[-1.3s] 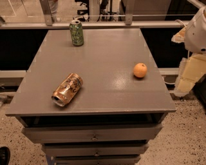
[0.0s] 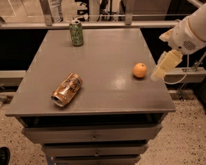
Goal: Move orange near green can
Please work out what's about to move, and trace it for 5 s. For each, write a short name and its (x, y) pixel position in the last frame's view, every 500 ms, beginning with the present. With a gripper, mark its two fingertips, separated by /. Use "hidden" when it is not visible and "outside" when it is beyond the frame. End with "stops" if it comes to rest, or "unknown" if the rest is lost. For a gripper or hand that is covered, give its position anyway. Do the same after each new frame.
orange: (140, 70) (140, 70) (140, 70) (140, 70) (140, 66) (140, 59) (137, 55) (133, 53) (122, 45) (106, 36) (96, 33)
robot gripper: (154, 79)/(160, 37) (144, 79)/(155, 44) (139, 81)/(151, 49) (135, 81)/(146, 55) (134, 75)/(142, 56) (134, 66)/(138, 54) (131, 62)/(134, 52) (126, 60)/(130, 50) (116, 51)/(119, 42) (100, 41)/(104, 33) (89, 37)/(93, 30)

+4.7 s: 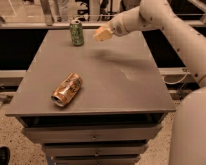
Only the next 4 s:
orange: (101, 33) (95, 33) (92, 35) (90, 38) (88, 40) (86, 42) stops
robot gripper: (95, 38)/(98, 30) (89, 38)/(92, 30) (86, 39)/(90, 32) (83, 42)/(88, 34) (80, 45)/(87, 35) (77, 47)/(87, 34) (77, 49)/(91, 30) (98, 46)/(111, 26) (119, 44)/(133, 24)

